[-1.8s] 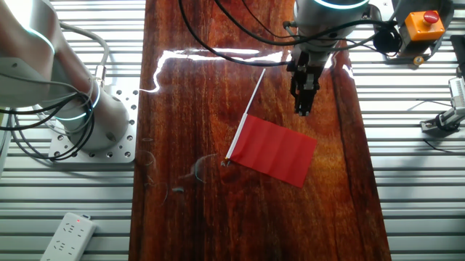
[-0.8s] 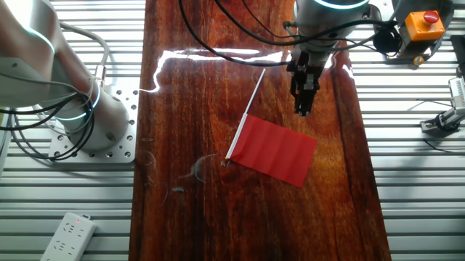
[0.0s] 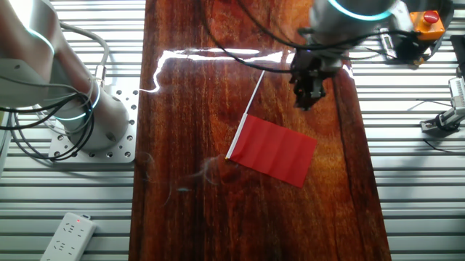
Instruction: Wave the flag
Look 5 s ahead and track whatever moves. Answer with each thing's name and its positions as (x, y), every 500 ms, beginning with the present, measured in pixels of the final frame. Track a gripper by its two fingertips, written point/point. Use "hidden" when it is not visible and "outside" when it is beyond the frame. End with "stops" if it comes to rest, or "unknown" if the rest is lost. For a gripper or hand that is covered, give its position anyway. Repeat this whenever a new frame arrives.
gripper: (293, 85)/(297, 105) (294, 92)/(294, 96) (296, 99)/(296, 99) (302, 111)/(302, 111) (305, 117)/(305, 117) (306, 121)/(306, 121) (301, 119)/(301, 119) stops

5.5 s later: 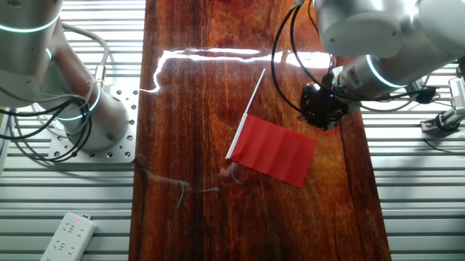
gripper: (301, 119)/(301, 119) (296, 104)/(296, 104) (283, 92)/(283, 92) (272, 90)/(272, 90) (261, 84)/(269, 95) (254, 84)/(264, 94) (252, 84)/(262, 94) (254, 81)/(263, 91) (254, 80)/(264, 89) (254, 79)/(264, 89) (255, 81)/(259, 86)

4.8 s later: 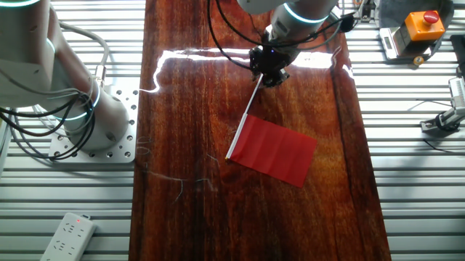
red flag on white stick: (270, 144) (270, 144) (270, 144) (270, 144) (261, 144) (228, 144) (233, 143) (237, 145) (249, 154) (260, 161) (266, 165)
gripper: (255, 82)/(260, 87) (254, 81)/(259, 85) (254, 81)/(259, 85) (255, 80)/(260, 84) (255, 78)/(260, 82) (257, 80)/(258, 80) (257, 78)/(258, 79) (264, 79)/(265, 80) (279, 90)/(280, 91) (296, 102)/(296, 102) (307, 109)/(307, 109)

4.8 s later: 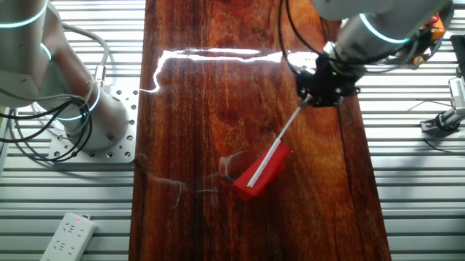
red flag on white stick: (264, 164) (270, 166) (260, 144) (250, 121) (243, 104) (235, 89) (237, 95) (250, 126) (260, 150) (263, 154) (259, 155)
gripper: (303, 107)/(304, 108) (306, 103)/(307, 103) (305, 78)/(306, 78) (301, 63)/(302, 63) (298, 50)/(298, 51) (296, 45)/(297, 45) (300, 57)/(300, 58) (302, 79)/(303, 80) (306, 97)/(306, 98) (307, 97)/(308, 98) (299, 103)/(300, 104)

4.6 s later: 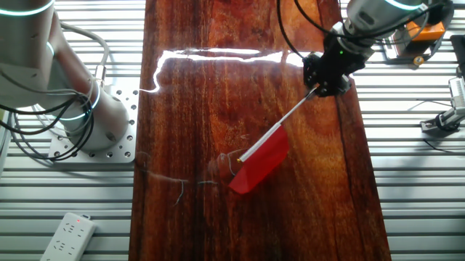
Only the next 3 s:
red flag on white stick: (263, 154) (259, 155) (254, 156) (251, 157) (251, 157) (251, 157) (253, 161)
gripper: (307, 98)/(308, 98) (297, 104)/(297, 105) (293, 105)/(293, 105) (290, 107)/(290, 107) stops

